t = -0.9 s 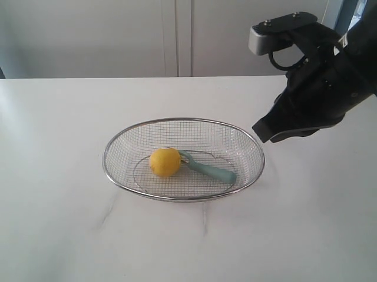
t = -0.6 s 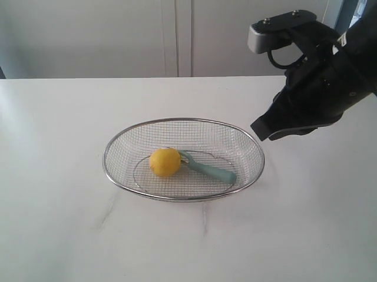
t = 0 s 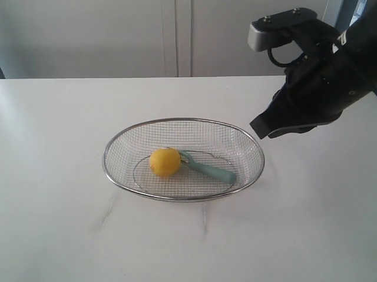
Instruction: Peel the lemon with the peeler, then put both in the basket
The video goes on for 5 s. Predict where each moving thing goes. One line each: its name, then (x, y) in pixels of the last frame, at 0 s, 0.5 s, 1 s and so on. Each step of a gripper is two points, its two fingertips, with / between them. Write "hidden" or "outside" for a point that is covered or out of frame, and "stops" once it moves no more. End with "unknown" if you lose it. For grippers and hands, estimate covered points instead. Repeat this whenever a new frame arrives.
robot's right gripper: (267, 132)/(267, 132) (267, 130)/(267, 130) (267, 130)/(267, 130) (267, 130)/(267, 130) (268, 96)/(268, 96) (343, 125)/(343, 125) outside outside outside stops

